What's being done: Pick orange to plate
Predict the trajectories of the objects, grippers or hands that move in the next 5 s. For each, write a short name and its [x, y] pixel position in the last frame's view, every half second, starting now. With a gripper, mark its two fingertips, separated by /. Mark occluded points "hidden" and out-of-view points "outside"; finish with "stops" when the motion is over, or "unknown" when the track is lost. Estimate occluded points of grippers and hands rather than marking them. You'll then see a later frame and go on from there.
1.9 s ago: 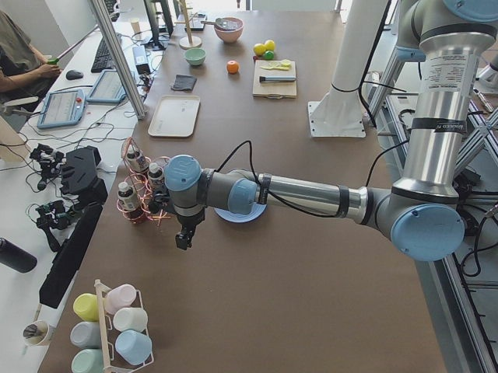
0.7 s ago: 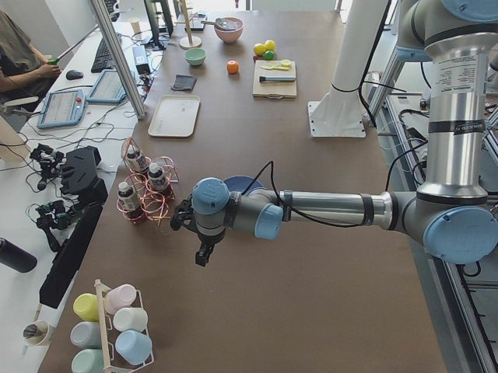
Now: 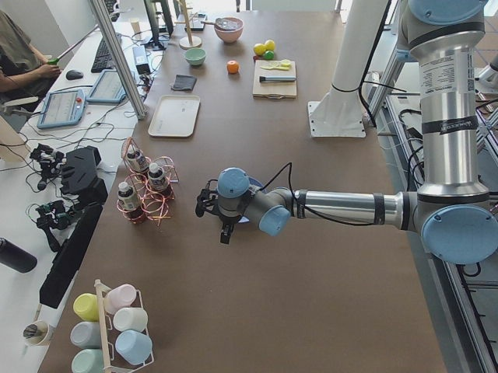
blue plate: [240, 199] [240, 199] [240, 199] [244, 195] [245, 185] [242, 156] [244, 134] [246, 112] [250, 112] [253, 113] [255, 115]
robot's left gripper: [226, 239]/[232, 216] [236, 231]/[240, 211] [235, 233]/[239, 217] [236, 226]/[237, 222] [238, 208]/[238, 207] [234, 170]/[234, 169] [239, 136]/[239, 135] [250, 127]/[250, 126] [255, 128]/[255, 127] [258, 131]/[258, 130] [260, 133]/[260, 129]
robot's right gripper: [237, 12]/[236, 6] [238, 14]/[236, 9] [238, 15]/[236, 10] [238, 16]/[236, 10] [235, 16]/[234, 11] [232, 32]/[231, 27] [234, 55]/[233, 48] [233, 66]/[231, 59] [231, 71]/[229, 64] [230, 70]/[228, 64] [228, 67]/[226, 61]

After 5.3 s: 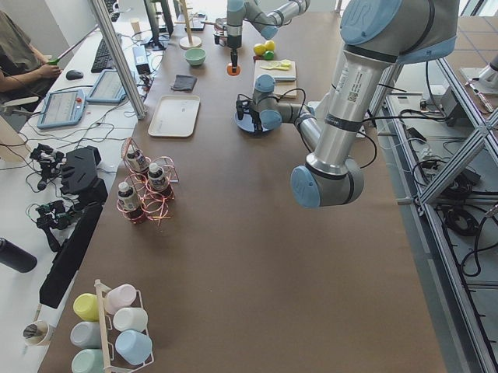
orange: [233, 69] [248, 90] [254, 102] [259, 113] stops
robot's left gripper: [255, 136]/[254, 124] [228, 151]/[229, 138] [213, 174]/[216, 157] [212, 177]/[216, 160] [212, 178]/[216, 160] [208, 185]/[212, 166] [196, 214]/[205, 194] [202, 242]/[213, 218] [205, 241]/[214, 216] [207, 246]/[216, 221] [209, 271]/[214, 243]
robot's right gripper: [232, 72]/[231, 66] [245, 93]/[245, 86] [256, 113]/[255, 105] [258, 119]/[257, 110] [257, 118]/[256, 108] [242, 95]/[242, 86] [227, 45]/[225, 37] [227, 16]/[226, 9] [234, 4]/outside [238, 2]/outside [239, 3]/outside

